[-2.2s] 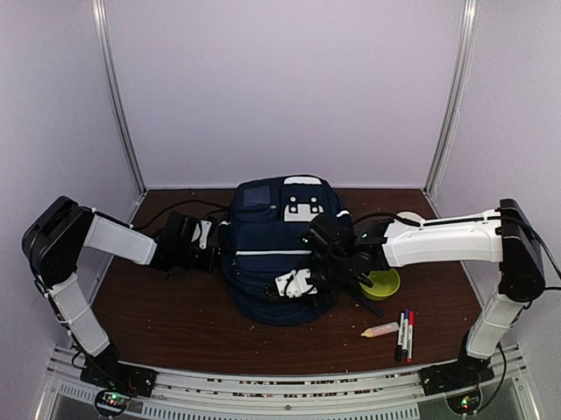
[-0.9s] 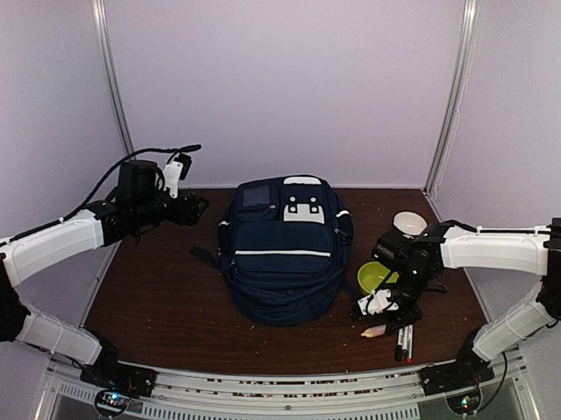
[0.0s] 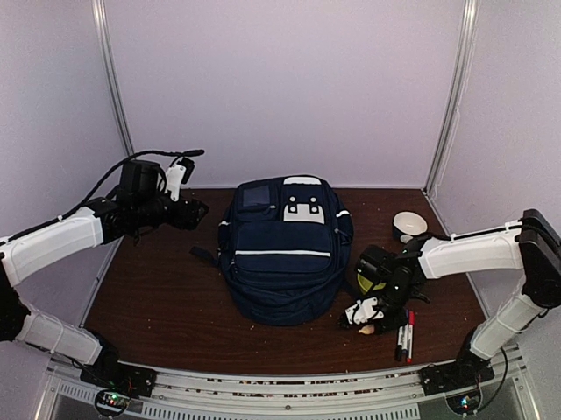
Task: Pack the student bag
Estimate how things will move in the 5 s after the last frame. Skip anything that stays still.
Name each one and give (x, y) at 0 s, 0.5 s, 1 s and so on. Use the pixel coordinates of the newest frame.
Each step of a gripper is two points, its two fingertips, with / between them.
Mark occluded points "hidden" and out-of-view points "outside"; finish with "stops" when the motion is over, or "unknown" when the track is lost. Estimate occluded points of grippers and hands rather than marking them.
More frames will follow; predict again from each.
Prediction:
pink pencil-shaped highlighter: (378, 327) (359, 310) (365, 303) (366, 304) (359, 294) (330, 269) hidden hidden hidden (280, 238) (280, 238)
left gripper: (209, 207)/(205, 213) (246, 234)/(240, 250) (278, 261)/(266, 277) (281, 262)/(270, 279) (284, 253)/(278, 264) (279, 231)/(277, 237) (274, 217)/(272, 222) (271, 211)/(269, 217) (268, 212)/(266, 217) (265, 215)/(264, 220) (263, 216)/(261, 221)
right gripper: (344, 327)/(342, 319) (334, 299)/(332, 293) (344, 284)/(343, 278) (345, 284)/(343, 278) (339, 274)/(338, 268) (307, 254)/(305, 248) (268, 245)/(268, 239) (253, 245)/(252, 238) (274, 244)/(273, 234) (327, 283)/(323, 273) (373, 338)/(366, 329)

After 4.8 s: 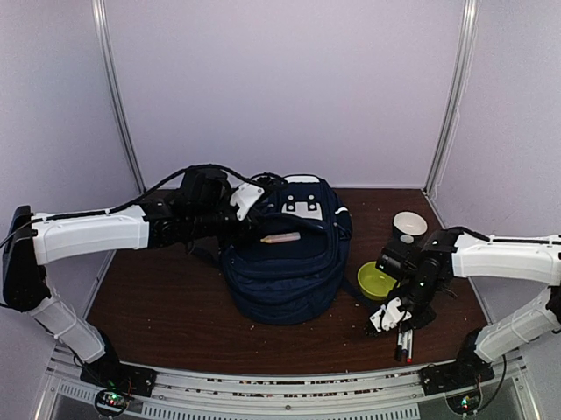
black-capped marker: (400, 336) (400, 336) (395, 334) (370, 325) (327, 299) (281, 245) hidden (280, 239) stops
red-capped marker: (410, 336) (410, 336) (418, 338) (418, 338) (418, 338) (418, 338) (418, 338) (418, 338) (418, 338) (418, 338) (424, 339)
right gripper: (373, 335)/(366, 326) (373, 341)/(366, 333) (369, 344)/(364, 338) (342, 330)/(339, 325) (304, 292)/(302, 286) (262, 234)/(261, 228) (253, 231)/(252, 224) (286, 239)/(286, 230) (366, 319)/(360, 311) (385, 342)/(378, 334) (389, 350)/(383, 344)

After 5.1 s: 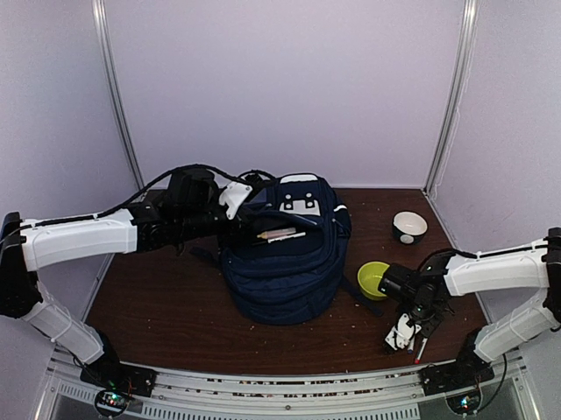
blue-capped marker: (414, 332) (386, 326) hidden hidden (270, 244) (268, 240) stops
red-capped marker: (425, 339) (425, 339) (425, 339) (425, 339) (425, 339) (425, 339) (425, 339) (425, 339) (425, 339) (412, 333) (402, 328)
right gripper: (389, 351)/(384, 346) (362, 344)/(357, 339) (304, 283)/(301, 277) (254, 234)/(253, 227) (243, 242)/(241, 234) (289, 243)/(287, 232) (382, 316)/(376, 307) (403, 349)/(396, 342) (401, 354)/(395, 347) (389, 346)/(384, 341) (377, 340)/(373, 335)

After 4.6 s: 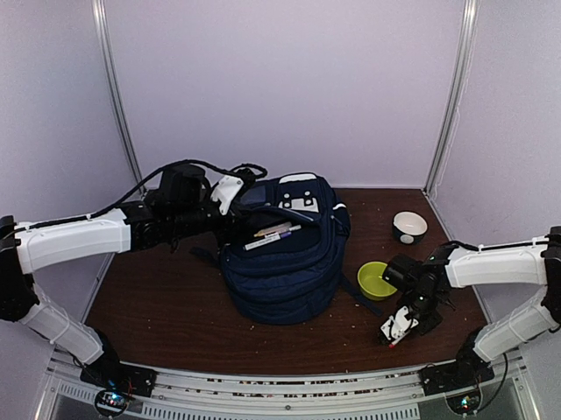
red-capped marker: (407, 331) (401, 326) (351, 275) hidden hidden (261, 245) hidden hidden hidden hidden hidden
left gripper: (247, 208)/(245, 213) (245, 207)/(243, 213) (245, 207)/(243, 213) (244, 206)/(242, 211) (244, 206)/(242, 211) (236, 213)/(233, 221) (223, 238)/(217, 251) (227, 255)/(219, 265) (225, 257)/(217, 266) (226, 260)/(220, 268) (228, 261)/(223, 267)
right gripper: (385, 343)/(380, 338) (373, 340)/(370, 334) (325, 269)/(323, 263) (268, 243)/(266, 236) (252, 238)/(250, 229) (289, 239)/(286, 228) (332, 242)/(328, 234) (325, 252)/(320, 246) (323, 255)/(319, 250) (322, 255)/(319, 251) (313, 248)/(311, 244)

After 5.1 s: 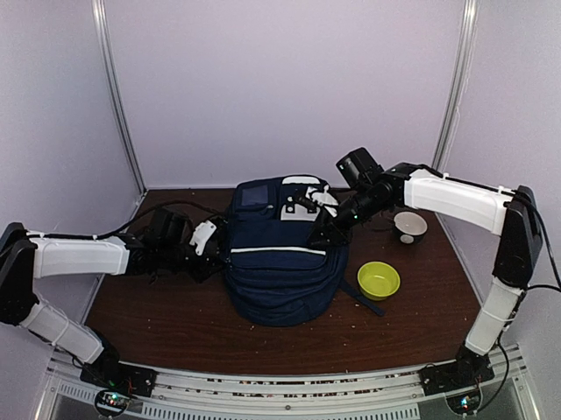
left gripper: (228, 261)/(224, 267) (228, 258)/(223, 266) (232, 268)/(227, 276) (227, 263)/(222, 274) (226, 262)/(221, 273) (231, 264)/(227, 270) (234, 267)/(231, 271) (249, 275)/(246, 279) (250, 273)/(247, 279) (236, 266)/(233, 273) (271, 282)/(268, 286)
right gripper: (311, 246)/(309, 242) (257, 240)/(254, 236) (247, 238)/(244, 234) (243, 237)/(240, 234) (243, 237)/(240, 234) (243, 237)/(240, 234) (243, 237)/(241, 234) (246, 238)/(242, 233) (263, 230)/(258, 224) (257, 238)/(253, 233) (263, 239)/(259, 233)

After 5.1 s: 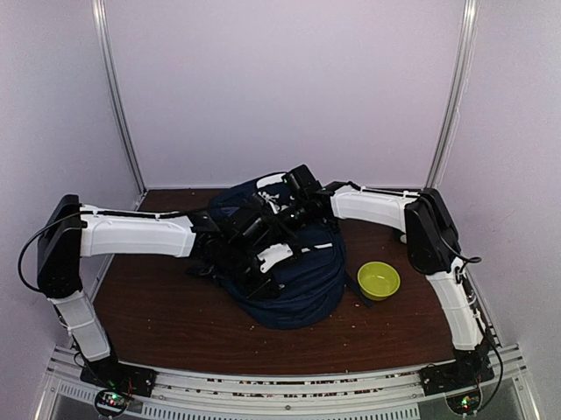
left gripper: (281, 286)/(278, 291) (283, 281)/(277, 288) (254, 286)/(247, 292) (252, 287)/(247, 292) (250, 286)/(246, 291) (251, 288)/(246, 293) (253, 288)/(248, 293) (262, 292)/(258, 298) (262, 293)/(258, 298) (246, 290)/(241, 296) (227, 278)/(222, 284)
right gripper: (265, 238)/(261, 233) (301, 230)/(296, 222) (329, 274)/(322, 268) (308, 288)/(301, 282) (298, 293)/(294, 288) (295, 291)/(291, 287) (296, 287)/(293, 283) (305, 286)/(300, 280) (312, 281)/(308, 276) (335, 270)/(331, 265) (333, 267)/(330, 262)

